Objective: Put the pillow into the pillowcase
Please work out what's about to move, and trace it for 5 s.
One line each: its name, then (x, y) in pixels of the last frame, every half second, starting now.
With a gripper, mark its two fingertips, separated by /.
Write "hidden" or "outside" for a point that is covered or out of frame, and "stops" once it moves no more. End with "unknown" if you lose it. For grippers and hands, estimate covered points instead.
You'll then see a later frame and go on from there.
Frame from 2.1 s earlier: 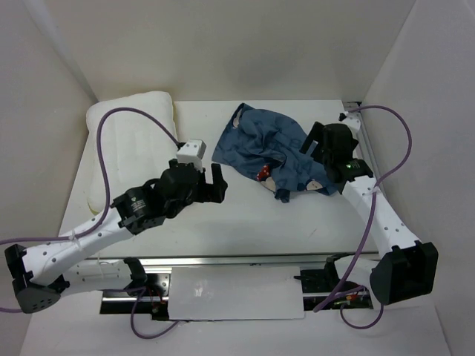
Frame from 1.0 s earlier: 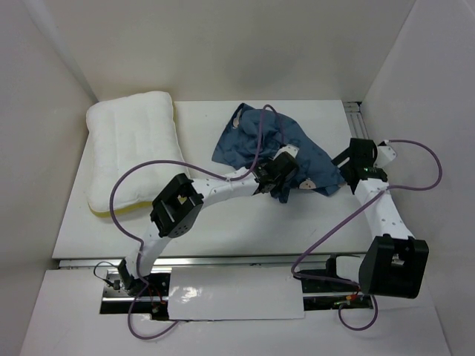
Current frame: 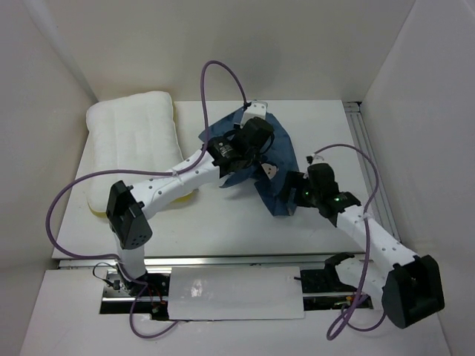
blue Mickey Mouse pillowcase: (258, 156) (257, 153) (260, 138) (271, 103) (275, 121) (263, 138) (262, 144) (260, 149) (262, 154) (263, 158) (262, 161)
robot's left gripper: (250, 143)/(250, 143) (243, 136)/(243, 136) (232, 120)/(232, 120) (219, 69)/(219, 69) (212, 69)/(212, 69) (225, 66)/(225, 66) (226, 59)/(226, 59) (229, 192)/(229, 192) (224, 204)/(248, 214) (159, 187)/(184, 180) (162, 193)/(174, 190)
robot's right gripper: (279, 195)/(300, 199) (278, 201)/(300, 204) (295, 165)/(295, 165) (349, 45)/(349, 45) (373, 47)/(373, 47) (327, 49)/(327, 49) (365, 18)/(365, 18) (342, 142)/(350, 145) (336, 145)/(361, 157) (267, 171)/(290, 172) (272, 193)/(293, 194)

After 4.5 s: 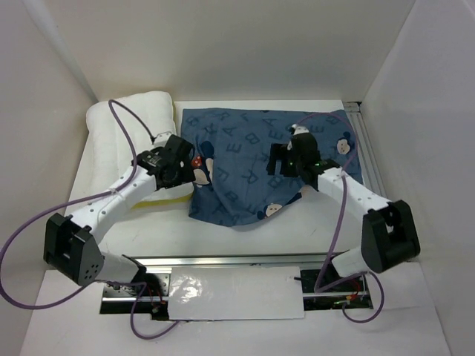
white pillow with yellow edge: (137, 152) (137, 152) (141, 161) (151, 180) (154, 186) stops
blue Mickey Mouse pillowcase: (263, 158) (262, 161) (267, 169) (278, 180) stops
robot's left gripper: (161, 185)/(186, 178) (160, 193)/(175, 189) (166, 195)/(166, 195) (179, 233)/(179, 233) (169, 214)/(184, 208) (210, 189)/(224, 189) (227, 188)/(237, 188) (228, 194)/(230, 193) (224, 195)/(226, 195) (223, 197)/(225, 197) (222, 198)/(223, 198)
robot's right gripper: (268, 168)/(291, 169) (271, 193)/(293, 194) (303, 193)/(303, 193) (317, 189)/(336, 199) (294, 184)/(317, 189) (253, 188)/(273, 183) (252, 194)/(265, 189) (261, 188)/(271, 186) (264, 192)/(272, 190) (251, 195)/(263, 192) (274, 190)/(276, 190)

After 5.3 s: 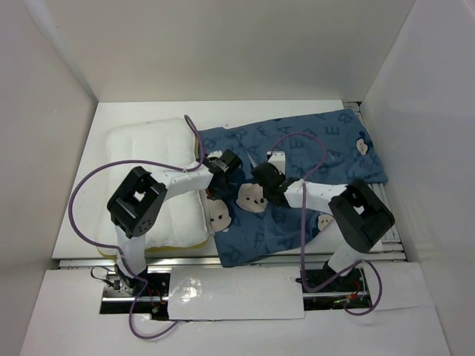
white pillow with yellow edge: (154, 186) (154, 186) (154, 186) (154, 186) (154, 186) (154, 186) (154, 186) (154, 185) (153, 181) (174, 208) (182, 212)
blue Mickey Mouse pillowcase: (279, 180) (278, 181) (278, 181) (277, 182) (279, 182) (289, 179) stops
robot's left gripper: (221, 198)/(222, 198) (219, 200)/(220, 200) (216, 203)/(217, 202) (215, 203)/(216, 203) (214, 203)/(215, 203) (209, 204)/(210, 204) (182, 163)/(206, 157) (166, 146)/(185, 144) (171, 133)/(171, 133) (218, 184)/(218, 184) (227, 184)/(227, 184)
robot's right gripper: (274, 189)/(274, 189) (260, 188)/(260, 188) (246, 195)/(262, 190) (253, 189)/(265, 187) (284, 188)/(284, 188) (275, 155)/(275, 155) (273, 162)/(273, 162) (273, 167)/(273, 167) (274, 167)/(274, 167) (276, 161)/(276, 161) (272, 166)/(272, 166)

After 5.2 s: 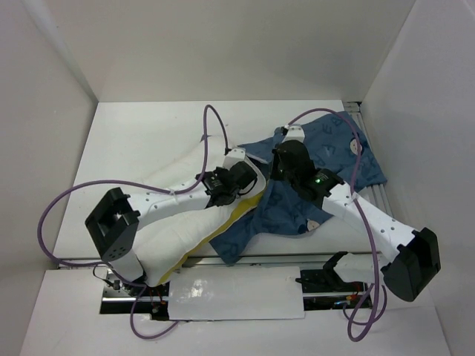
white pillow with yellow edge: (184, 211) (189, 214) (194, 219) (195, 219) (195, 218) (195, 215) (197, 223) (197, 221) stops
blue Mickey Mouse pillowcase: (290, 179) (292, 179) (293, 178) (293, 179) (293, 179) (296, 180) (306, 186) stops
robot's left gripper: (228, 187)/(228, 187) (242, 190)/(242, 190) (247, 196)/(248, 196) (207, 189)/(233, 183) (212, 162)/(235, 163) (233, 164)/(233, 164) (248, 177)/(248, 177) (232, 165)/(232, 165) (236, 166)/(236, 166) stops
robot's right gripper: (271, 165)/(271, 165) (266, 169)/(266, 169) (272, 169)/(272, 169) (263, 187)/(263, 187) (262, 186)/(262, 186) (261, 178)/(261, 178) (252, 169)/(252, 169) (259, 181)/(259, 181) (251, 196)/(260, 195) (242, 155)/(261, 153) (257, 157)/(269, 157)

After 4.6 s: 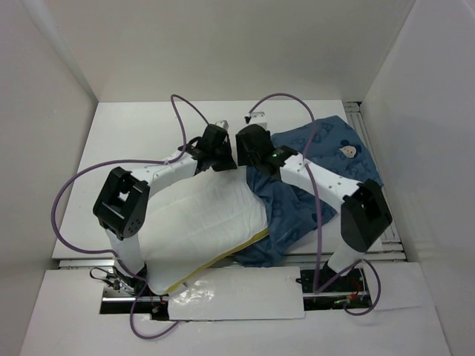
white pillow with yellow edge: (196, 219) (196, 219) (196, 219) (198, 222) (201, 220) (201, 215) (203, 215) (202, 212) (197, 205) stops
blue Mickey Mouse pillowcase: (305, 187) (305, 186) (305, 186) (305, 187) (304, 187) (302, 186) (301, 185) (298, 183) (290, 179) (282, 174) (280, 169)
robot's left gripper: (235, 167)/(235, 167) (235, 167)/(235, 167) (236, 167)/(236, 167) (241, 174)/(241, 174) (246, 170)/(246, 170) (231, 155)/(244, 157) (203, 186)/(226, 189) (223, 187)/(223, 187) (219, 174)/(219, 174) (217, 170)/(217, 170) (203, 162)/(218, 163)
robot's right gripper: (243, 155)/(259, 153) (255, 157)/(268, 157) (251, 157)/(255, 156) (246, 152)/(246, 152) (236, 148)/(236, 148) (240, 148)/(240, 148) (236, 158)/(236, 158) (236, 157)/(236, 157) (218, 154)/(218, 154) (206, 158)/(206, 158) (212, 157)/(222, 156)

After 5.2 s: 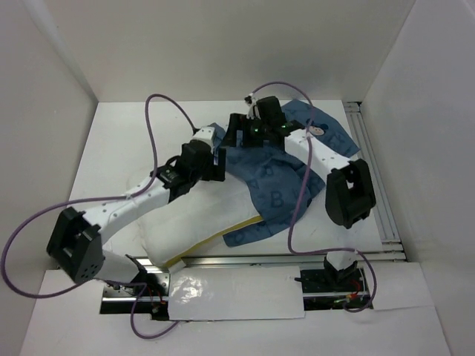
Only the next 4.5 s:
white pillow with yellow edge: (197, 202) (197, 202) (199, 200) (201, 195) (205, 189) (218, 170) (225, 172) stops
blue Mickey Mouse pillowcase: (280, 167) (280, 165) (280, 162) (282, 156) (285, 155) (309, 177) (320, 185) (318, 188) stops
robot's left gripper: (201, 165)/(224, 169) (205, 218)/(227, 232) (221, 212)/(221, 212) (228, 200)/(228, 200) (231, 191)/(231, 191) (232, 180)/(232, 180) (226, 191)/(238, 191) (202, 188)/(227, 185) (221, 147)/(244, 146) (239, 161)/(239, 161)
robot's right gripper: (221, 145)/(239, 145) (260, 174)/(283, 174) (273, 210)/(291, 208) (274, 202)/(294, 200) (275, 189)/(275, 189) (239, 211)/(239, 211) (239, 237)/(250, 223) (245, 185)/(269, 174) (268, 139)/(292, 140) (263, 147)/(282, 146)

